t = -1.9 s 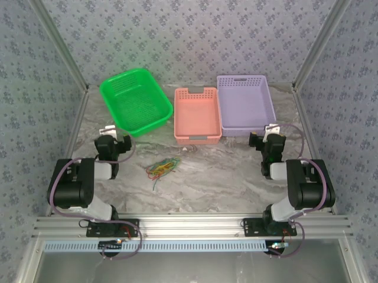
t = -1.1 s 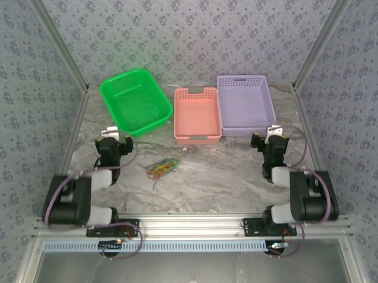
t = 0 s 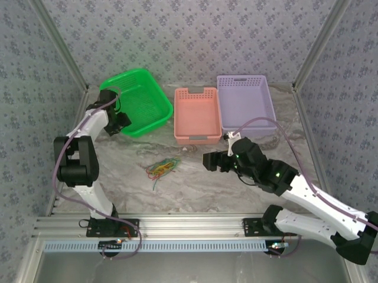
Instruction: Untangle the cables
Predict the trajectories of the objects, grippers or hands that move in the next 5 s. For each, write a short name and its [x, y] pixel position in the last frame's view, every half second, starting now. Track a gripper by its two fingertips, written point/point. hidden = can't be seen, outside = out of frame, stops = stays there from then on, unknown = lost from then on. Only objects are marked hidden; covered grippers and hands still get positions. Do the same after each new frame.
green plastic basket: [136, 102] [134, 104] [143, 115] [140, 113] stops
green cable: [164, 168] [164, 168] [164, 168] [164, 168] [164, 168] [167, 169] [180, 170] [195, 171] [198, 170] [198, 169] [196, 159]
green cable: [165, 166] [165, 166] [165, 166] [165, 166] [165, 166] [168, 166] [179, 168] [193, 170] [196, 170] [196, 169] [193, 159]
green cable: [163, 167] [163, 167] [163, 167] [163, 167] [163, 167] [166, 167] [180, 168] [194, 169] [197, 169] [197, 168] [192, 158]
red cable: [158, 171] [158, 171] [158, 171] [158, 171] [158, 171] [163, 171] [179, 172] [195, 173] [198, 172] [198, 170] [190, 160]
yellow cable: [162, 169] [162, 169] [162, 169] [162, 169] [162, 169] [166, 169] [181, 169] [196, 168] [199, 167] [200, 166] [192, 152]
robot's left gripper: [116, 130]/[126, 124] [114, 129]/[116, 129] [114, 137]/[117, 137] [108, 131]/[117, 132] [114, 127]/[127, 124] [137, 165]/[146, 163] [167, 167]/[177, 168] [184, 166]/[193, 168] [184, 158]/[194, 159] [197, 157]/[198, 157] [182, 146]/[182, 146]
robot's right gripper: [205, 156]/[223, 153] [206, 155]/[223, 153] [203, 159]/[221, 156] [194, 165]/[211, 161] [175, 169]/[188, 171] [171, 166]/[175, 169] [191, 161]/[192, 161] [203, 162]/[203, 162] [205, 164]/[206, 164] [205, 163]/[206, 163] [208, 151]/[208, 151]

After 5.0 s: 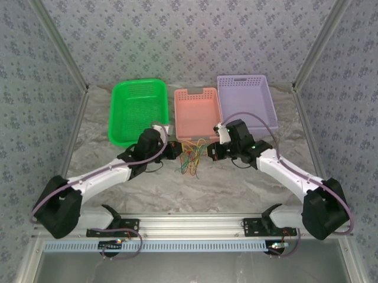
green cable: [196, 159] [202, 156] [207, 155] [205, 160] [203, 161] [202, 161] [201, 162] [206, 152] [213, 140] [227, 137] [228, 140]
green cable: [193, 159] [202, 157] [209, 156] [207, 160] [208, 162] [210, 165] [212, 168] [209, 166] [205, 163] [205, 171] [206, 176]
green cable: [192, 158] [196, 154] [199, 153] [198, 159] [196, 161] [195, 162] [194, 164] [192, 163] [191, 162] [187, 167] [183, 171]
red cable: [190, 160] [190, 157] [190, 157] [189, 166] [189, 169] [189, 171] [189, 172] [188, 171] [187, 170] [180, 172] [175, 174]
yellow cable: [192, 152] [192, 149] [192, 149] [191, 157] [190, 161] [189, 163] [189, 166] [189, 165] [189, 162] [183, 166] [179, 170]
robot's left gripper: [182, 146]/[182, 146] [167, 141]/[167, 141] [164, 145]/[164, 145] [166, 154]/[166, 154] [169, 162]/[169, 162] [171, 163]/[171, 163] [171, 162]/[171, 162] [171, 162]/[171, 162] [166, 163]/[166, 163] [156, 167]/[156, 167] [149, 166]/[159, 163]
robot's right gripper: [208, 151]/[208, 151] [224, 149]/[225, 149] [230, 148]/[231, 148] [226, 158]/[227, 158] [225, 158]/[231, 159] [214, 152]/[228, 151] [205, 158]/[213, 156] [203, 159]/[208, 158] [218, 147]/[218, 147] [251, 135]/[251, 135] [246, 137]/[247, 137]

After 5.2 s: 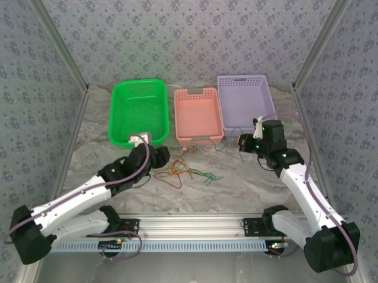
green cable: [223, 141] [216, 141] [209, 140] [196, 135] [178, 128] [179, 138] [201, 126] [233, 101] [250, 94] [250, 97] [245, 102]
robot's left gripper: [152, 153]/[165, 150] [184, 147]/[198, 146] [190, 147]/[193, 146] [159, 97]/[159, 97] [162, 85]/[162, 85] [156, 79]/[161, 74] [139, 81]/[150, 72] [159, 113]/[172, 110] [190, 157]/[203, 160] [188, 161]/[201, 163] [187, 160]/[199, 162]
robot's right gripper: [240, 139]/[240, 139] [221, 140]/[222, 140] [218, 141]/[218, 141] [206, 146]/[207, 146] [182, 157]/[182, 157] [193, 152]/[193, 152] [213, 143]/[213, 143] [239, 126]/[239, 127] [256, 111]/[257, 111] [259, 106]/[260, 107] [258, 110]/[259, 110]

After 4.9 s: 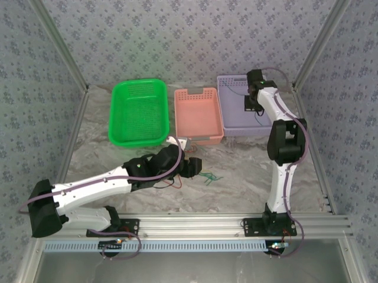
green cable: [243, 100] [253, 107] [258, 109] stops
green cable: [206, 176] [206, 176] [206, 176] [206, 176] [206, 176] [206, 176] [212, 166] [218, 155] [224, 145] [216, 146] [213, 148]
robot's left gripper: [187, 160]/[200, 162] [184, 161]/[197, 163] [165, 167]/[178, 167] [167, 173]/[181, 174] [175, 172]/[188, 174] [179, 166]/[191, 166] [181, 165]/[181, 165] [177, 165]/[179, 165] [174, 144]/[188, 141] [189, 150]/[198, 142] [197, 146]/[200, 141]
robot's right gripper: [256, 108]/[257, 108] [251, 107]/[262, 106] [235, 138]/[246, 139] [217, 174]/[227, 178] [218, 172]/[223, 178] [221, 174]/[222, 175] [242, 161]/[242, 161] [264, 135]/[264, 135] [241, 134]/[241, 134] [231, 133]/[231, 133] [225, 137]/[226, 137]

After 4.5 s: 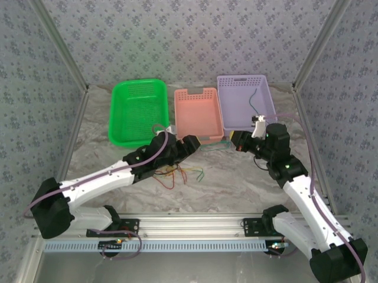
green cable: [216, 146] [213, 148] [209, 151] [203, 149] [207, 148] [208, 147] [204, 141] [196, 127] [185, 115] [191, 118] [201, 117]
robot's left gripper: [189, 150]/[198, 142] [197, 146]/[200, 141] [196, 142]/[196, 142] [177, 133]/[177, 133] [149, 124]/[149, 124] [145, 128]/[145, 128] [145, 134]/[145, 134] [164, 97]/[164, 97] [178, 93]/[178, 93] [184, 98]/[184, 98] [169, 95]/[183, 96]
robot's right gripper: [231, 133]/[231, 133] [225, 137]/[226, 137] [225, 139]/[226, 139] [231, 142]/[232, 142] [238, 146]/[238, 146] [250, 143]/[250, 143] [254, 139]/[254, 140] [257, 128]/[262, 136] [219, 141]/[231, 134] [194, 136]/[201, 129] [204, 121]/[204, 120]

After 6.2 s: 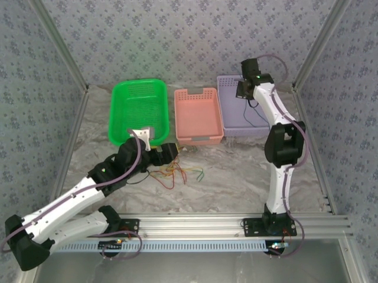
green cable: [245, 103] [239, 105] [236, 107] stops
green cable: [180, 172] [180, 172] [180, 172] [180, 172] [180, 171] [188, 157] stops
red cable: [169, 175] [169, 175] [169, 175] [169, 175] [169, 175] [165, 161] [167, 161] [172, 158] [177, 160] [181, 165] [184, 167]
yellow cable: [174, 169] [174, 169] [174, 169] [174, 169] [174, 167] [186, 159] [192, 158] [191, 157] [191, 156] stops
robot's left gripper: [158, 148]/[175, 146] [157, 147]/[174, 145] [155, 159]/[170, 155] [144, 184]/[155, 178] [152, 180]/[161, 175] [145, 163]/[145, 163] [141, 161]/[141, 161] [148, 151]/[148, 151] [164, 160]/[164, 160] [169, 150]/[177, 145] [192, 144]/[198, 141]
robot's right gripper: [247, 94]/[247, 94] [236, 99]/[243, 101] [230, 93]/[241, 95] [199, 180]/[211, 177] [198, 174]/[204, 172] [222, 157]/[222, 157] [237, 152]/[238, 152] [232, 156]/[232, 156] [221, 152]/[221, 152] [211, 145]/[211, 145] [202, 145]/[202, 145]

